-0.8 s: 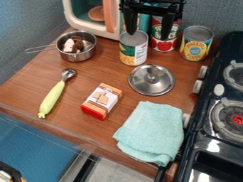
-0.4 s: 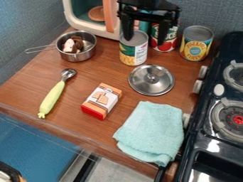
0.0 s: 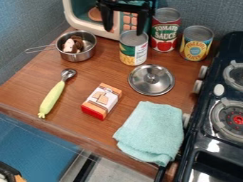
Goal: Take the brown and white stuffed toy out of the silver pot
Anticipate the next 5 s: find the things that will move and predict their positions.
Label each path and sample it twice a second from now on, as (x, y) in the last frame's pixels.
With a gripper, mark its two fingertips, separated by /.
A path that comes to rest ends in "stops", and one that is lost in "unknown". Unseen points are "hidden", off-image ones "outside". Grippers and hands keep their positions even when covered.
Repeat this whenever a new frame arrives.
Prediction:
brown and white stuffed toy: (73, 45) (73, 45) (73, 45) (73, 45) (73, 45) (73, 45) (74, 45) (75, 42) (76, 37) (77, 30) (80, 18)
black robot gripper: (108, 31)/(139, 35) (87, 29)/(116, 32) (65, 27)/(92, 28) (58, 31)/(85, 32) (62, 40)/(88, 41) (65, 46)/(90, 48) (63, 47)/(88, 47) (64, 44)/(85, 43) (67, 38)/(82, 39) (70, 31)/(81, 32) (74, 17)/(85, 19)

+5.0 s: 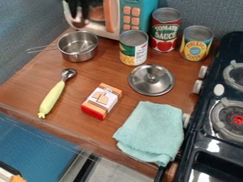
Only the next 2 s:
brown and white stuffed toy: (80, 18) (99, 25) (97, 37) (99, 44) (102, 55)
black robot gripper: (74, 17)/(85, 19) (91, 26)/(103, 27) (88, 37)/(100, 39) (90, 46)/(101, 48) (93, 56)/(105, 59)

